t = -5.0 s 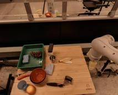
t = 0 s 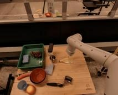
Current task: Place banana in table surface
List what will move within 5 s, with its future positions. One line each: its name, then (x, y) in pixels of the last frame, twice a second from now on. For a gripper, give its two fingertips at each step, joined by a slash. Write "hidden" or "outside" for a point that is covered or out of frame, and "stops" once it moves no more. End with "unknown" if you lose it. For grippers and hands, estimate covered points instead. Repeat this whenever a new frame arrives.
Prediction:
robot's right gripper: (70, 61)/(66, 51) (70, 62)/(66, 52) (69, 62)/(66, 52) (69, 62)/(66, 52) (69, 62)/(66, 53) (69, 60)/(67, 54) (68, 58)/(68, 56) (69, 58)/(68, 54) (70, 58)/(68, 53) (71, 57)/(69, 52) (71, 57)/(69, 52)

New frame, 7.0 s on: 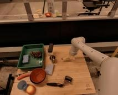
pale yellow banana peel: (69, 58) (69, 56) (69, 54) (69, 54) (69, 55) (68, 57) (68, 59) (68, 63) (67, 66) stops
robot's right gripper: (70, 58)/(70, 57) (71, 55)/(71, 54) (72, 53)/(72, 52) (72, 53)/(71, 52) (71, 54)/(71, 53) (71, 56)/(70, 55) (71, 59)/(70, 57) (72, 63)/(68, 55) (72, 66)/(66, 56) (71, 68)/(64, 58) (71, 69)/(64, 59)

